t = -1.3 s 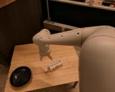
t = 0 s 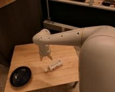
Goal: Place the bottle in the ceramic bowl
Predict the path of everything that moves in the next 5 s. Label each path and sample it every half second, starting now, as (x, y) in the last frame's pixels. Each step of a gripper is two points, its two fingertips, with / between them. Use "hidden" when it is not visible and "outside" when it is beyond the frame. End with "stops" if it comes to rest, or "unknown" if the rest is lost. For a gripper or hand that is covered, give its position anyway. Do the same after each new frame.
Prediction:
robot's right gripper: (41, 60)/(52, 59) (41, 60)/(52, 58) (39, 62)/(49, 56) (39, 64)/(47, 56) (39, 64)/(48, 55) (39, 63)/(46, 54) (48, 61)/(48, 51) (52, 60)/(50, 51) (52, 60)/(50, 51) (53, 66)/(50, 56) (52, 70)/(49, 60)

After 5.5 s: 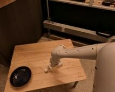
clear plastic bottle with white cap: (54, 66) (54, 66) (53, 67) (49, 65) (40, 61) (31, 58) (30, 58) (26, 63) (19, 68) (13, 72) (15, 73)
robot's right gripper: (52, 71)/(49, 62) (52, 71)/(49, 63) (49, 69)/(48, 67) (46, 67)/(46, 66) (35, 60)/(35, 59) (25, 58)/(24, 57) (25, 58)/(24, 57) (22, 63)/(22, 62) (14, 67)/(14, 66) (7, 72)/(6, 71) (10, 77)/(5, 72)

